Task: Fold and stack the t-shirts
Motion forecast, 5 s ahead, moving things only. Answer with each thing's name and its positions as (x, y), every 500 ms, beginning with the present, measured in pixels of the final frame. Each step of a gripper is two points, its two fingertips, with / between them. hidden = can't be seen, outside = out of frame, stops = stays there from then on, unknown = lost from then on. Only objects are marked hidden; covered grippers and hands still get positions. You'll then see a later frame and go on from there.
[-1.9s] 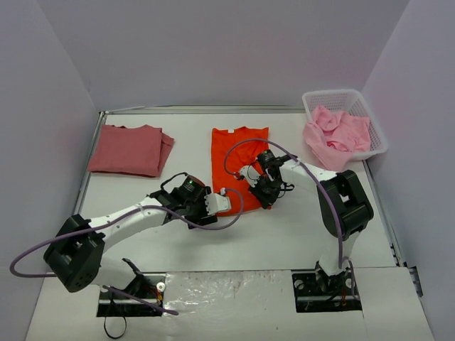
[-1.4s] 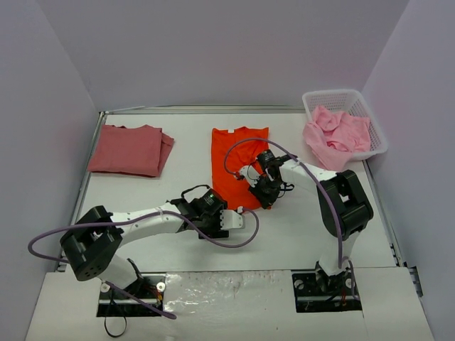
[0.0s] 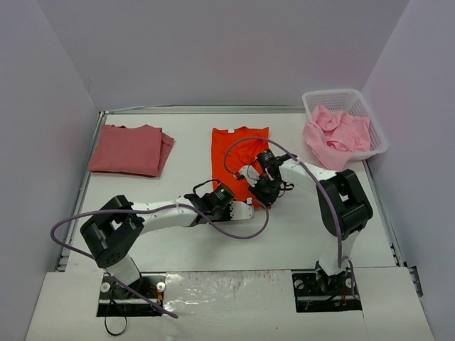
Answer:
orange t-shirt: (240, 170) (240, 170) (240, 171) (241, 173) (244, 176) (241, 182) (239, 190) (238, 191) (236, 189) (236, 183) (235, 177)
robot's left gripper: (220, 210)/(220, 213) (219, 212)/(219, 213) (218, 212)/(218, 214) (214, 212)/(214, 214) (213, 212)/(213, 213) (211, 218)/(211, 219) (208, 219)/(208, 221) (206, 211)/(206, 212) (205, 190)/(205, 191) (203, 173)/(203, 174) (205, 161)/(205, 162)
robot's right gripper: (263, 210)/(264, 209) (263, 210)/(264, 209) (263, 208)/(264, 207) (268, 215)/(268, 214) (269, 213)/(269, 212) (269, 215)/(269, 214) (270, 216)/(270, 215) (266, 200)/(267, 199) (263, 186)/(263, 184) (258, 169)/(259, 168) (257, 157)/(258, 156)

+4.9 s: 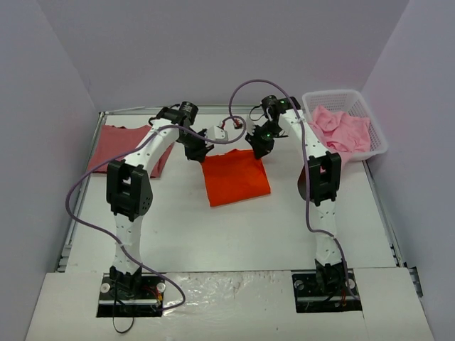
robot's left gripper: (203, 161)/(203, 163) (199, 153)/(203, 166) (181, 125)/(196, 143) (163, 165)/(182, 166) (164, 165)/(179, 161) (137, 160)/(156, 158) (137, 162)/(156, 160) (156, 169)/(170, 162) (185, 181)/(197, 170) (205, 183)/(214, 169) (214, 183)/(223, 169)
robot's right gripper: (256, 158)/(256, 157) (257, 155)/(261, 146) (268, 155)/(281, 138) (272, 168)/(289, 152) (235, 207)/(241, 182) (214, 212)/(215, 193) (214, 200)/(214, 197) (216, 193)/(217, 192) (223, 189)/(224, 188) (222, 189)/(222, 187) (218, 186)/(219, 185)

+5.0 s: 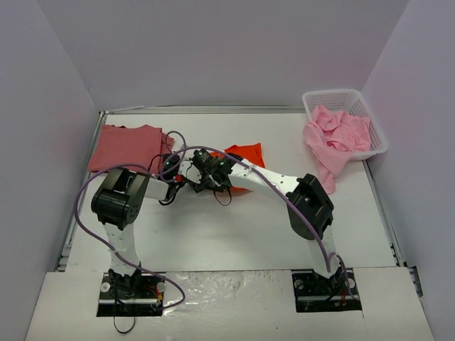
orange t-shirt: (235, 169) (235, 172) (233, 172) (218, 156) (185, 151) (168, 154) (164, 140) (152, 138) (145, 141) (141, 143) (132, 146)
robot's left gripper: (215, 183)/(223, 169) (224, 180)/(225, 179) (221, 179)/(222, 178) (205, 159)/(206, 159) (171, 145)/(172, 146) (153, 148)/(155, 149) (153, 133)/(155, 134) (139, 131)/(141, 131) (131, 138)/(133, 139) (121, 141)/(123, 141) (85, 145)/(107, 145)
robot's right gripper: (218, 186)/(218, 185) (216, 190)/(217, 187) (253, 195)/(259, 169) (269, 209)/(278, 189) (270, 214)/(278, 195) (271, 216)/(280, 197) (272, 218)/(282, 200) (273, 220)/(283, 202) stops

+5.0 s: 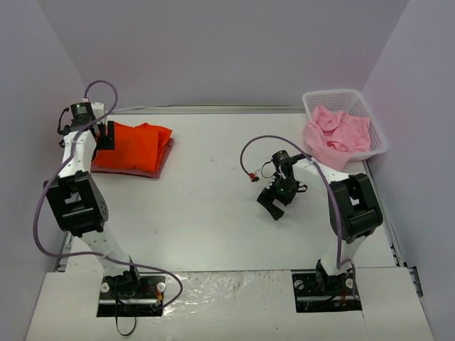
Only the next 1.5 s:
robot's left gripper: (89, 148)/(111, 148) (63, 136)/(97, 137) (132, 180)/(155, 188) (134, 180)/(156, 188)
robot's right gripper: (275, 219)/(286, 201) (278, 216)/(289, 199) (278, 208)/(291, 195) (282, 201)/(297, 188)

